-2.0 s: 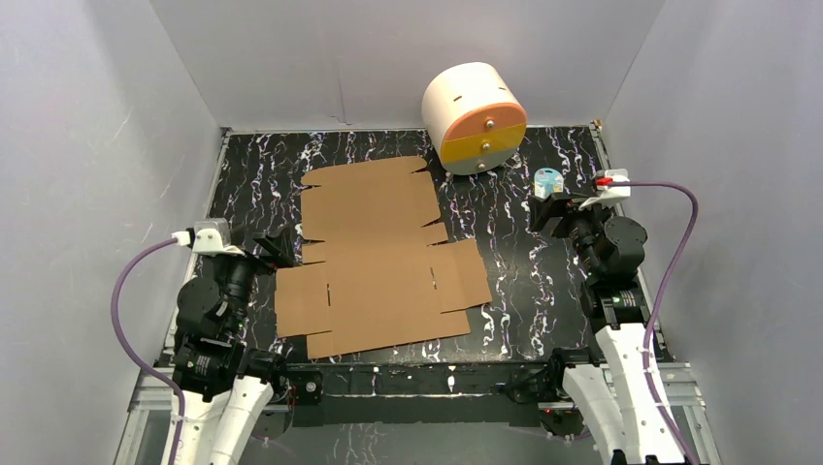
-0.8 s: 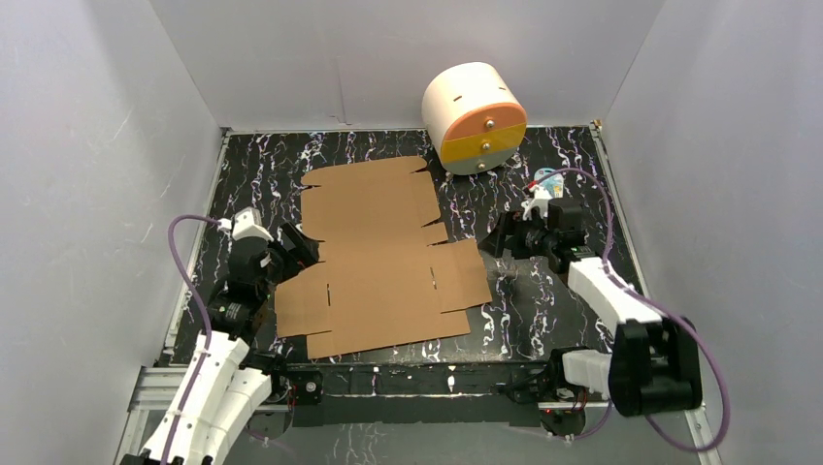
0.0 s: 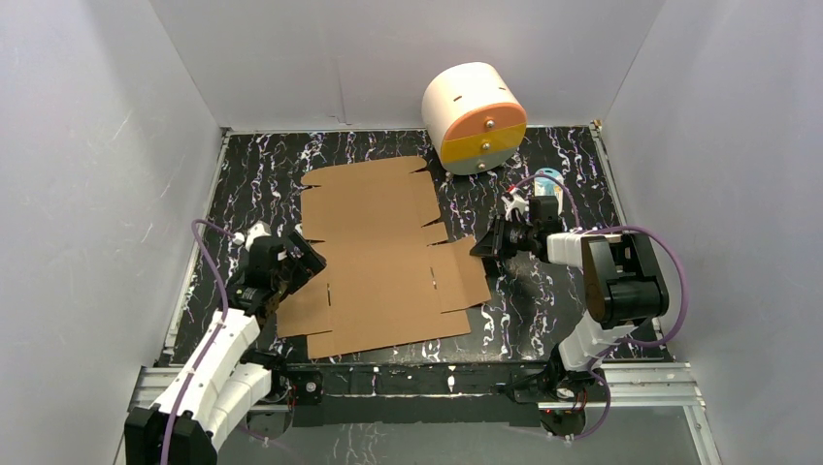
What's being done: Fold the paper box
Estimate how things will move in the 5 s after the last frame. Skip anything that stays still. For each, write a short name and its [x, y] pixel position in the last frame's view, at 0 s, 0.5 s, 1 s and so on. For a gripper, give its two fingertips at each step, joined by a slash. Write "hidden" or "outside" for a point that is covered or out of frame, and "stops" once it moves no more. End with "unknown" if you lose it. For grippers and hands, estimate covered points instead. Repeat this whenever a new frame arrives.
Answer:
flat brown cardboard box blank: [378, 259] [364, 268] [348, 247] [335, 246] [330, 248] [328, 249] [328, 249] [347, 263] [358, 277] [365, 287] [360, 276]
robot's left gripper: [294, 280]/[322, 258] [284, 280]/[311, 254] [279, 279]/[305, 251] [280, 282]/[305, 253] [301, 257]/[331, 237] [308, 252]/[338, 235] [298, 273]/[327, 253] [293, 284]/[321, 260] [291, 297]/[316, 269] [279, 306]/[302, 277] [279, 283]/[303, 256]
robot's right gripper: [471, 250]/[472, 251] [457, 260]/[457, 260] [443, 248]/[443, 248] [395, 285]/[405, 288] [425, 236]/[439, 240] [420, 193]/[431, 200] [418, 191]/[419, 193] [443, 214]/[443, 214] [469, 245]/[471, 247] [465, 222]/[485, 226] [448, 220]/[471, 218]

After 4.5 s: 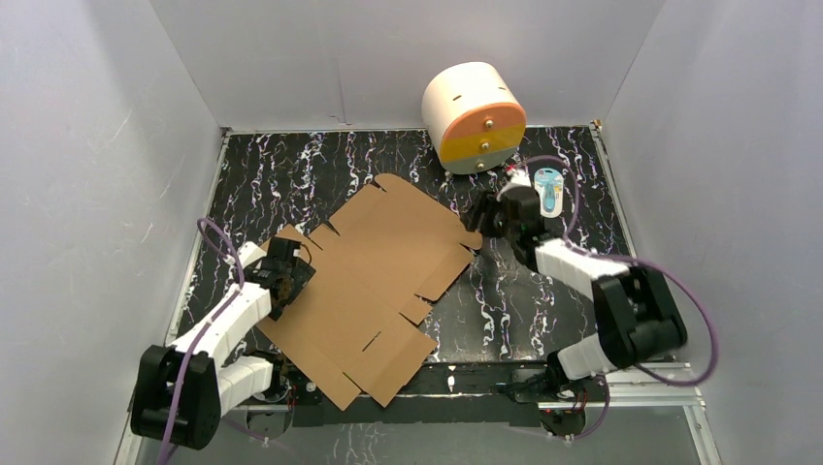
flat brown cardboard box blank: [365, 288] [360, 276] [355, 263] [355, 263] [355, 263] [356, 253] [364, 247] [370, 244] [365, 252] [357, 265] [356, 265]
robot's left gripper: [279, 306]/[302, 276] [280, 280]/[304, 253] [294, 227]/[321, 206] [276, 234]/[303, 207] [277, 274]/[303, 248] [283, 250]/[312, 229] [291, 225]/[321, 208] [283, 260]/[312, 237] [286, 265]/[315, 243] [294, 253]/[324, 233] [292, 252]/[323, 234]
robot's right gripper: [462, 217]/[483, 220] [449, 221]/[471, 219] [456, 269]/[476, 267] [448, 242]/[473, 236] [438, 245]/[464, 237] [432, 302]/[457, 289] [427, 270]/[454, 256] [449, 222]/[476, 215] [450, 246]/[477, 239] [433, 294]/[459, 282] [417, 239]/[445, 230]

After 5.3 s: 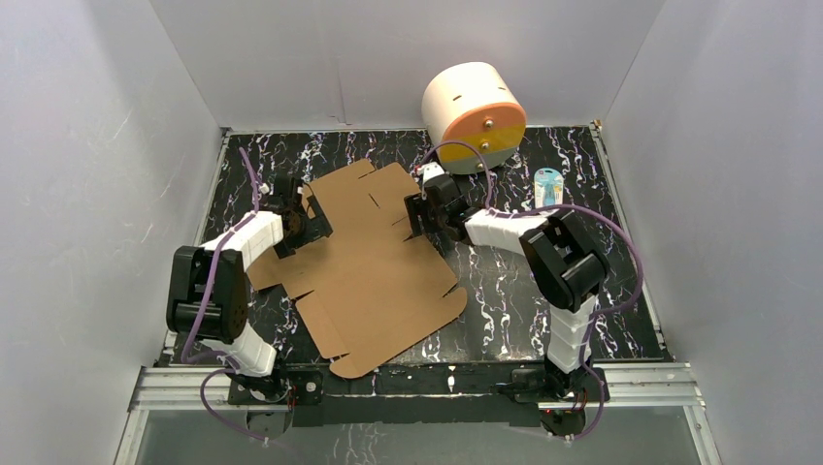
flat brown cardboard box blank: [356, 265] [357, 267] [361, 273] [378, 279] [392, 283] [396, 285] [398, 290] [404, 300] stops
robot's left gripper: [294, 251]/[325, 235] [296, 255]/[327, 239] [303, 253]/[333, 237] [328, 246]/[358, 234] [337, 255]/[369, 243] [315, 207]/[341, 189] [326, 219]/[350, 202] [332, 236]/[356, 218] [325, 211]/[350, 194] stops
robot's right gripper: [413, 224]/[437, 216] [419, 231]/[437, 224] [433, 259]/[451, 252] [438, 255]/[460, 247] [436, 237]/[460, 229] [421, 232]/[444, 224] [418, 239]/[441, 232] [432, 259]/[456, 250] [419, 238]/[441, 229] [415, 243]/[436, 236] [413, 240]/[434, 233]

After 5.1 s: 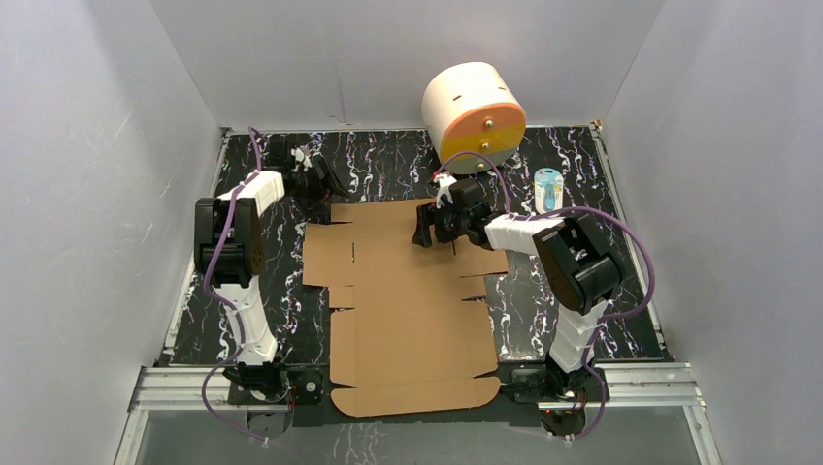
robot's left gripper: [332, 211]/[351, 196] [336, 207]/[348, 196] [337, 206]/[339, 204] [361, 204]/[362, 204] [356, 206]/[360, 205] [337, 207]/[348, 204] [303, 235]/[315, 228] [301, 244]/[314, 236] [313, 244]/[315, 243] [325, 244]/[326, 244] [338, 234]/[339, 233]
robot's right gripper: [413, 240]/[434, 232] [412, 240]/[433, 232] [412, 240]/[433, 232] [411, 239]/[433, 231] [411, 239]/[432, 231] [411, 241]/[433, 233] [409, 252]/[430, 243] [405, 255]/[426, 246] stops

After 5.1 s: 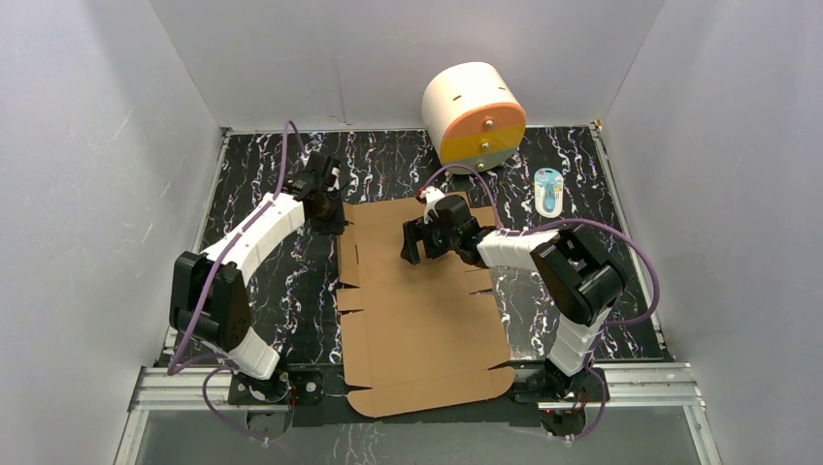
robot's left gripper: [340, 232]/[342, 232] [350, 232]/[356, 231] [371, 240]/[377, 238] [362, 237]/[375, 234] [296, 243]/[313, 232] [314, 250]/[318, 247] [323, 244]/[325, 244] [346, 229]/[349, 229] [365, 227]/[369, 226] [339, 230]/[356, 228] [316, 261]/[337, 252]

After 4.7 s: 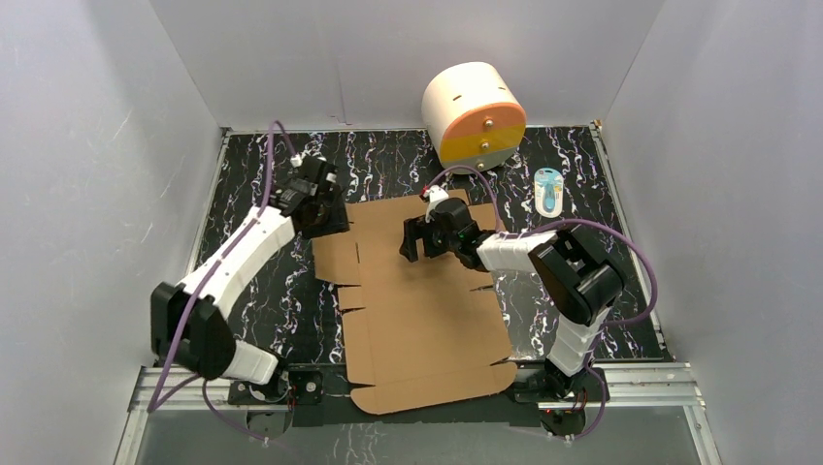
robot's left gripper: [322, 233]/[342, 229] [324, 286]/[344, 275] [331, 296]/[350, 284] [341, 298]/[352, 290] [355, 285]/[359, 283] [367, 285]/[371, 283] [356, 277]/[371, 272] [363, 255]/[388, 249] [365, 254]/[392, 247] [366, 246]/[392, 238] [376, 241]/[401, 234]
robot's right gripper: [402, 249]/[427, 240] [399, 244]/[424, 235] [414, 270]/[439, 259] [412, 275]/[436, 263] [410, 275]/[435, 263] [409, 274]/[435, 263] [414, 277]/[440, 264] [428, 276]/[456, 264] [410, 294]/[437, 282] [398, 287]/[425, 272] [445, 208]/[472, 206]

